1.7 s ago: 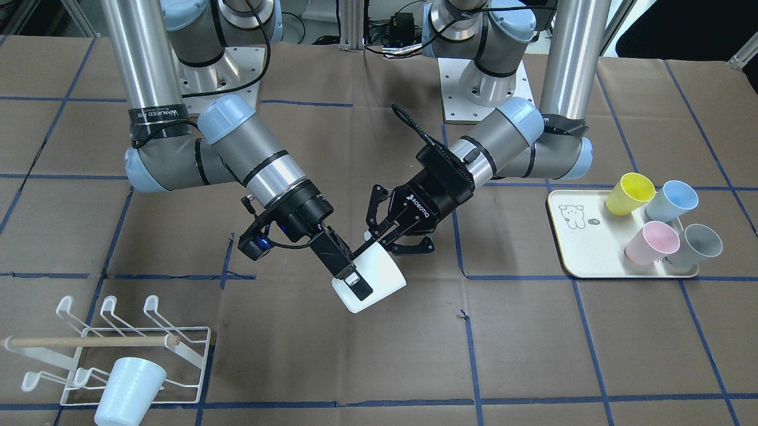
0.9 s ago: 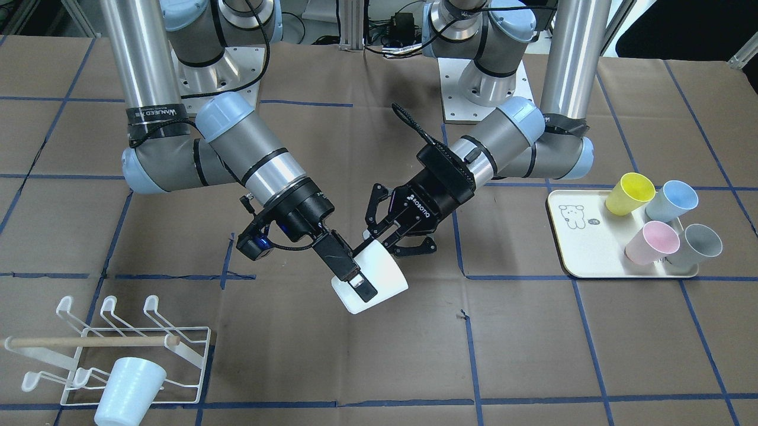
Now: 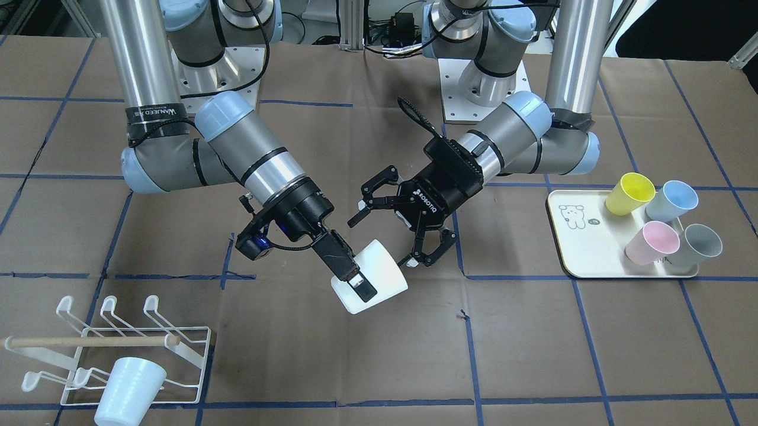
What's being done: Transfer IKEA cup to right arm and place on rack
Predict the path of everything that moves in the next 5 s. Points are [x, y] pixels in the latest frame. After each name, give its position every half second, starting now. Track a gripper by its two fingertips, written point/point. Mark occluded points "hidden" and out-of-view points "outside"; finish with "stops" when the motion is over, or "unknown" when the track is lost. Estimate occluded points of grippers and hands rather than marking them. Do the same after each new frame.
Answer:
white cup: [370, 278] [318, 301] [210, 326] [93, 352] [33, 368] [17, 376] [1, 383] [4, 388] [8, 392] [14, 392] [20, 392]
robot's left gripper: [407, 264]/[368, 219] [461, 259]/[419, 215] [504, 289]/[456, 253] [538, 265]/[484, 253] [556, 188]/[501, 187] [555, 159]/[501, 160] [563, 171]/[509, 174] [557, 174]/[502, 176] [551, 179]/[495, 180] stops
robot's right gripper: [368, 299]/[367, 291] [312, 317]/[300, 326] [226, 329]/[188, 356] [123, 344]/[64, 375] [11, 392]/outside outside outside [3, 391]/outside [1, 404]/outside [17, 406]/outside [31, 405]/outside

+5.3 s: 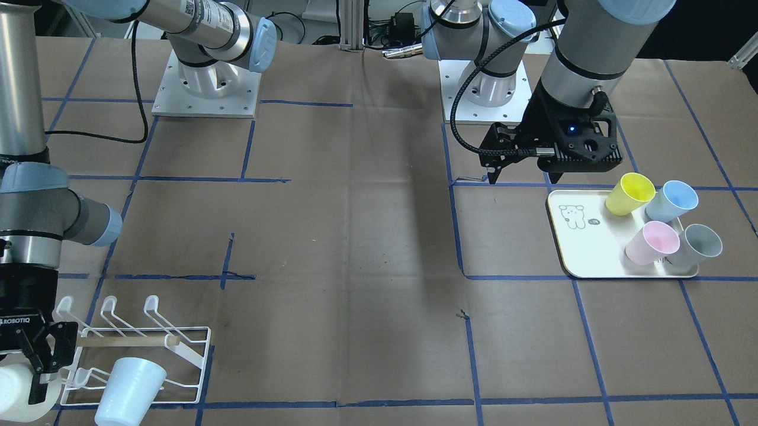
white cup: [24, 392] [33, 388] [42, 383] stops
robot's right gripper: [32, 403]/outside [35, 398]/outside [11, 398]/outside [6, 380]/outside [94, 351]/[6, 359] [169, 259]/[98, 267] [211, 172]/[154, 179] [234, 130]/[176, 134] [233, 129]/[174, 130] [234, 137]/[176, 138] [233, 135]/[176, 136]

